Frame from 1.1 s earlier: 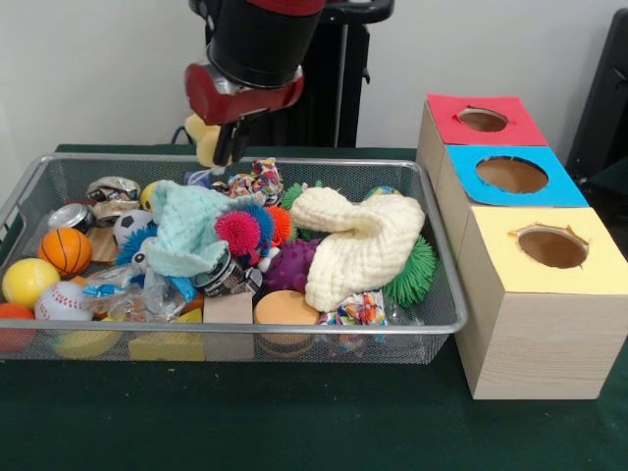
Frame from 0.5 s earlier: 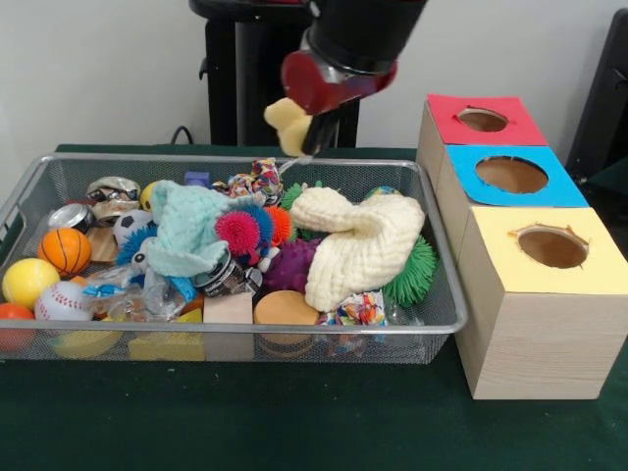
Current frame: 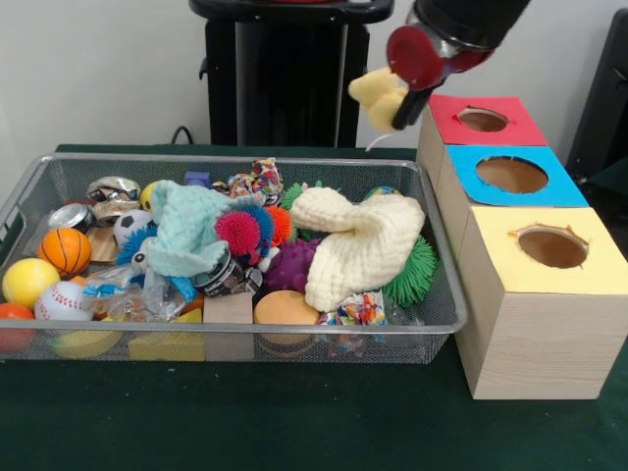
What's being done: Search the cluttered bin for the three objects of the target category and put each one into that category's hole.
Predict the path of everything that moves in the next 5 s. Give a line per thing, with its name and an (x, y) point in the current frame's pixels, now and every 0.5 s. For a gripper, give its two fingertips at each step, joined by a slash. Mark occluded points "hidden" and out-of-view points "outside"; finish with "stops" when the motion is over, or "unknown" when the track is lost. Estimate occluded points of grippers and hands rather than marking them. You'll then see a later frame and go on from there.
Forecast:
yellow plush toy: (380, 97) (466, 82) (529, 72) (532, 65) (508, 68) (486, 80) (479, 105) stops
gripper: (407, 124)/(407, 124) (494, 107)/(494, 107) (554, 96)/(554, 96) (548, 91)/(548, 91) (515, 90)/(515, 90) (494, 108)/(494, 108) (488, 136)/(488, 136) (488, 134)/(488, 134) (491, 130)/(491, 130) (493, 128)/(493, 128) (486, 129)/(486, 129)

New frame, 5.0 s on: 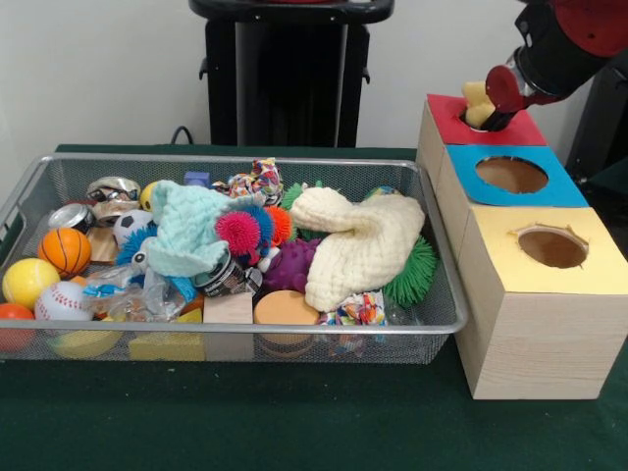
gripper: (486, 129)/(486, 129) (488, 126)/(475, 130) (488, 124)/(470, 129) (488, 123)/(470, 127) (487, 124)/(470, 127) (487, 125)/(471, 126) (487, 125)/(470, 126) (488, 123)/(471, 125) (492, 119)/(476, 120) (516, 97)/(493, 97) (523, 84)/(498, 82)

